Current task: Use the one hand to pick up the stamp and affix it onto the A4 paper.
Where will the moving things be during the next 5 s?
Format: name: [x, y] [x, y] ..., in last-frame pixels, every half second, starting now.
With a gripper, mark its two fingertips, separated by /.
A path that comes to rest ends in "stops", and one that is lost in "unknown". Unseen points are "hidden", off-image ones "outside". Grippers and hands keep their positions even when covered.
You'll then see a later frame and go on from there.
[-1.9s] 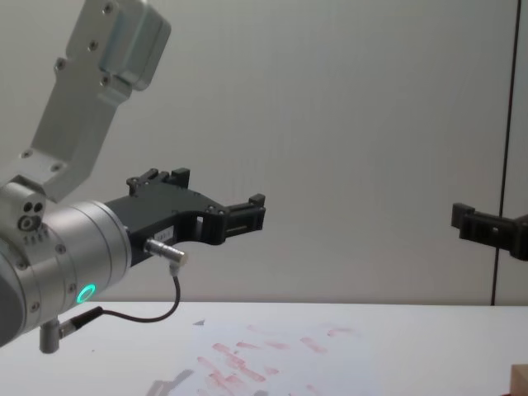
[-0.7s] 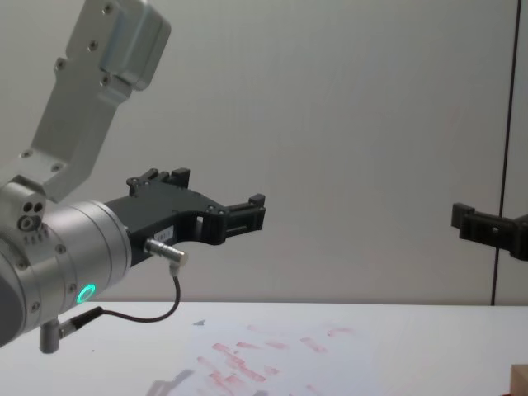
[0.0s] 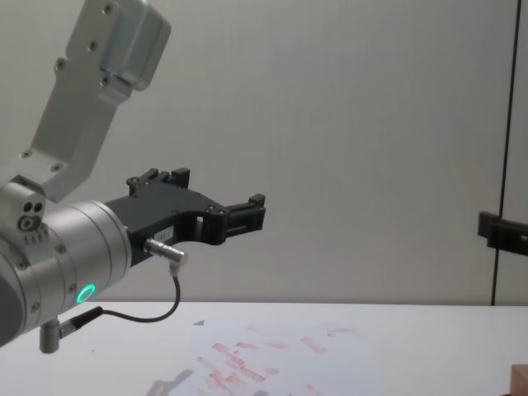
robot's right gripper: [485, 216]/outside [518, 276]/outside outside outside outside outside [487, 387]/outside [486, 388]/outside [484, 394]/outside [486, 390]/outside [503, 384]/[522, 379]

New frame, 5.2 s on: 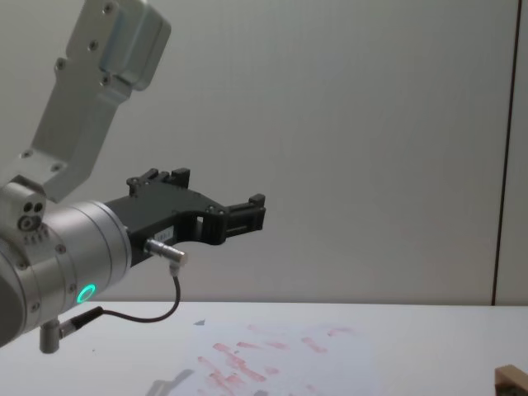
wooden stamp: [515, 386] [493, 348] [425, 294] [342, 301] [286, 344] [281, 378] [280, 348] [281, 270] [367, 274] [445, 317] [503, 358]
robot's right gripper: [504, 384]/[521, 379] [489, 353]/[505, 348] [415, 285]/[430, 279] [315, 284]/[329, 278] [274, 346]/[286, 338] [276, 380]/[288, 371] [269, 375]/[282, 367] [265, 268]/[278, 262] [352, 262]/[365, 257] [461, 321]/[475, 315] [506, 360]/[521, 353]

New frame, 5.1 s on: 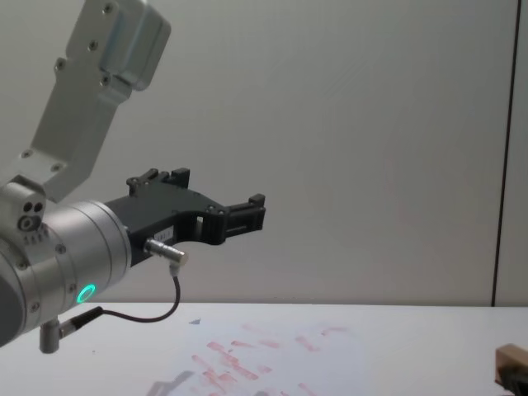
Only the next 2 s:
wooden stamp: [515, 366] [511, 390] [500, 392] [484, 394] [481, 392]
robot's right gripper: [508, 368]/[524, 361] outside/[519, 390] outside/[525, 391] outside outside

